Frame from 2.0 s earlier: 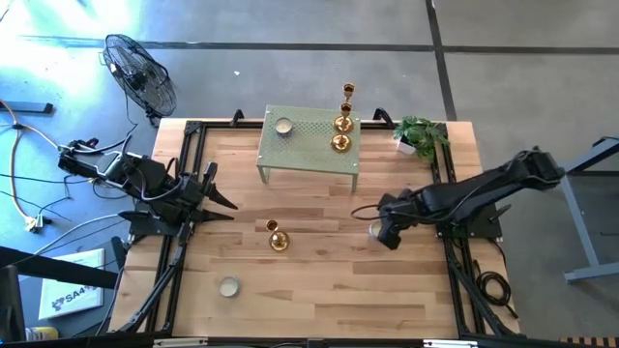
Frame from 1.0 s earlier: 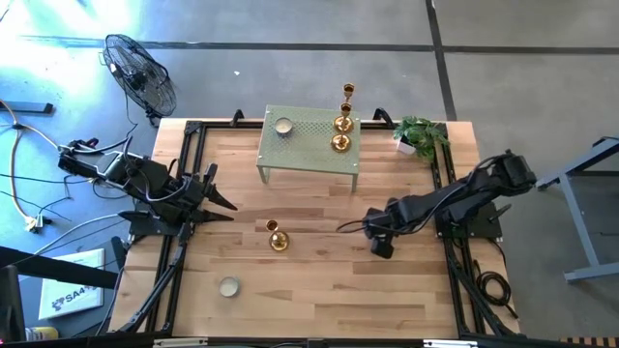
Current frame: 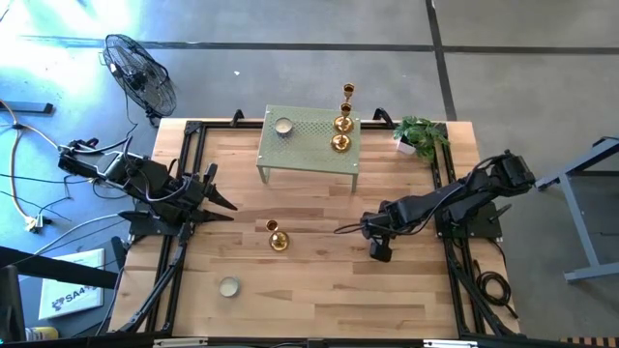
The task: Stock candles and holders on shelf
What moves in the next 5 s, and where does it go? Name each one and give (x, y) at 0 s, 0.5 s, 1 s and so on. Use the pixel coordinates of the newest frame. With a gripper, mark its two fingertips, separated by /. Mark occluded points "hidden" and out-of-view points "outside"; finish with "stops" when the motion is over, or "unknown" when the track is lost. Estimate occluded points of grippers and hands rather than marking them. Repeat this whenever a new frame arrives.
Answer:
robot's left gripper: (238, 210)/(234, 219) (237, 211)/(234, 219) (237, 211)/(234, 220) (237, 211)/(234, 220) (237, 211)/(234, 220) (244, 219)/(241, 227) (261, 223)/(259, 232) (267, 227)/(265, 236) (271, 211)/(270, 220) (272, 206)/(270, 226) (277, 198)/(275, 227)
robot's right gripper: (371, 250)/(376, 228) (361, 250)/(365, 228) (365, 246)/(371, 224) (370, 244)/(376, 223) (371, 239)/(376, 224) (365, 237)/(369, 221) (351, 216)/(354, 196) (346, 212)/(350, 192) (346, 211)/(350, 191) (346, 210)/(350, 190) (343, 222)/(345, 202)

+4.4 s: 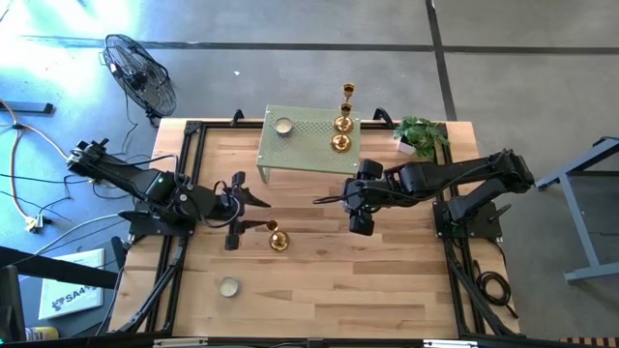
tealight candle in metal cup: hidden hidden hidden (336, 215) (333, 216) (332, 217) (332, 217) (331, 218) (330, 219) (329, 221) (325, 223)
robot's left gripper: (271, 207)/(270, 223) (274, 204)/(270, 233) (284, 172)/(286, 193) (308, 203)/(301, 217) (317, 204)/(311, 214) (326, 216)/(317, 227) (328, 214)/(319, 226) (328, 215)/(319, 227) stops
robot's right gripper: (346, 210)/(350, 190) (345, 219)/(347, 199) (339, 225)/(339, 205) (333, 228)/(332, 210) (330, 230)/(328, 211) (328, 230)/(325, 211) (327, 230)/(325, 211) (328, 231)/(326, 212) (326, 232)/(323, 214) (326, 233)/(323, 215) (324, 238)/(320, 220)

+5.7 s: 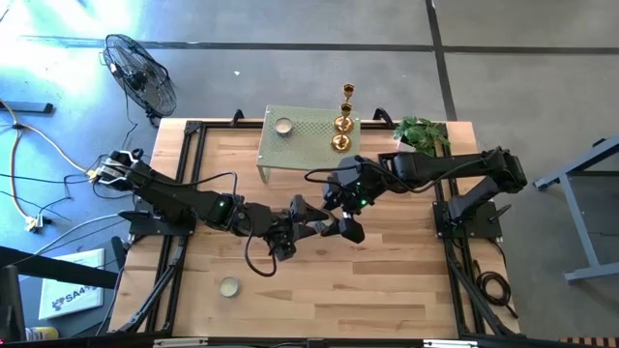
tealight candle in metal cup: (323, 222) (324, 223) (324, 223) (324, 223) (325, 222) (325, 221) (325, 216) (324, 204) (312, 184) (295, 165) hidden
robot's left gripper: (329, 218)/(320, 232) (333, 218)/(324, 232) (335, 219)/(327, 232) (333, 223)/(329, 230) (334, 222)/(329, 230) (335, 218)/(330, 226) (334, 215)/(331, 221) (333, 208)/(331, 214) (321, 177)/(322, 184) (291, 151)/(291, 158) (265, 136)/(265, 145)
robot's right gripper: (323, 235)/(319, 217) (324, 237)/(320, 219) (325, 238)/(321, 220) (325, 238)/(320, 220) (326, 239)/(321, 221) (326, 238)/(321, 220) (324, 236)/(319, 217) (323, 235)/(318, 214) (329, 231)/(326, 210) (350, 212)/(349, 190) (356, 205)/(356, 182)

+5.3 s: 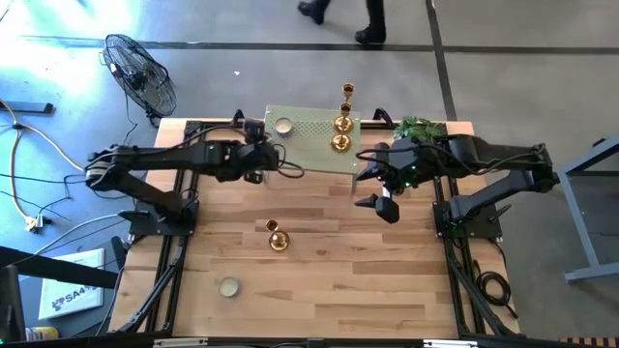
robot's left gripper: (268, 137)/(268, 147) (275, 145)/(274, 155) (276, 145)/(276, 155) (276, 144)/(275, 153) (275, 142)/(275, 151) (276, 146)/(276, 156) (275, 146)/(274, 158) (278, 144)/(277, 167) (286, 141)/(283, 164) (283, 131)/(281, 154) (272, 136)/(276, 166)
robot's right gripper: (356, 204)/(356, 181) (356, 204)/(356, 181) (356, 204)/(356, 181) (356, 203)/(356, 180) (355, 202)/(356, 179) (356, 202)/(356, 179) (357, 203)/(357, 180) (358, 203)/(358, 180) (359, 204)/(359, 180) (359, 201)/(359, 177) (355, 190)/(359, 167)

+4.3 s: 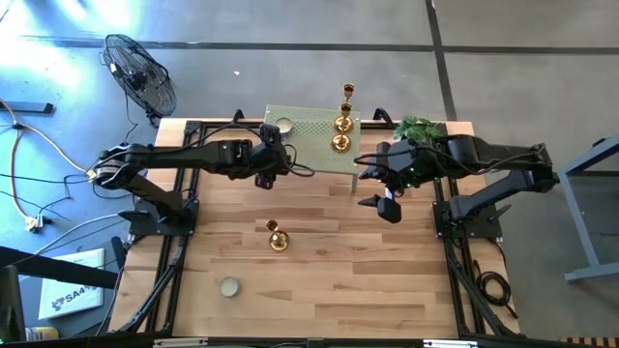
robot's left gripper: (284, 139)/(281, 162) (282, 131)/(282, 157) (259, 184)/(254, 216) (261, 245)/(247, 277) (258, 220)/(258, 250) (271, 214)/(275, 241) (271, 215)/(274, 241) (273, 212)/(276, 238) (276, 214)/(277, 240) (269, 217)/(269, 238) (276, 220)/(275, 237)
robot's right gripper: (359, 204)/(359, 180) (358, 200)/(359, 176) (342, 198)/(342, 173) (336, 213)/(333, 188) (342, 235)/(336, 209) (346, 242)/(339, 215) (350, 242)/(344, 216) stops

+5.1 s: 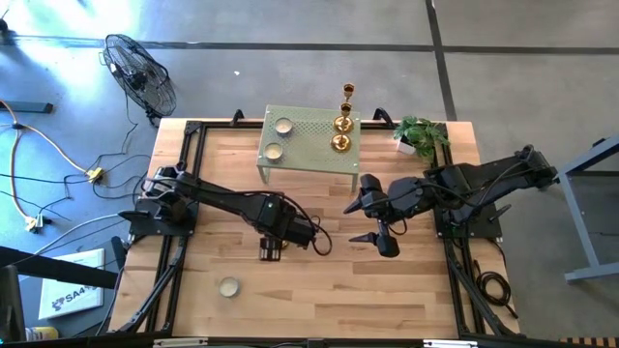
brass candlestick holder: (278, 236) (278, 236) (278, 236) (276, 230) (310, 217) (344, 203) (346, 202) (346, 202) (361, 195) (401, 178) (426, 168)
robot's left gripper: (275, 219)/(274, 237) (276, 220)/(274, 237) (276, 223)/(275, 232) (274, 221)/(273, 229) (297, 204)/(298, 214) (320, 193)/(321, 203) (322, 193)/(323, 203) (322, 190)/(323, 206) (325, 179)/(329, 211) (333, 184)/(336, 216) (333, 182)/(337, 215)
robot's right gripper: (351, 241)/(345, 215) (350, 240)/(344, 214) (350, 240)/(344, 214) (350, 240)/(344, 214) (352, 237)/(347, 211) (333, 212)/(331, 186) (331, 213)/(328, 198) (331, 207)/(331, 206) (343, 197)/(343, 197) (406, 160)/(406, 159) (402, 182)/(402, 182)

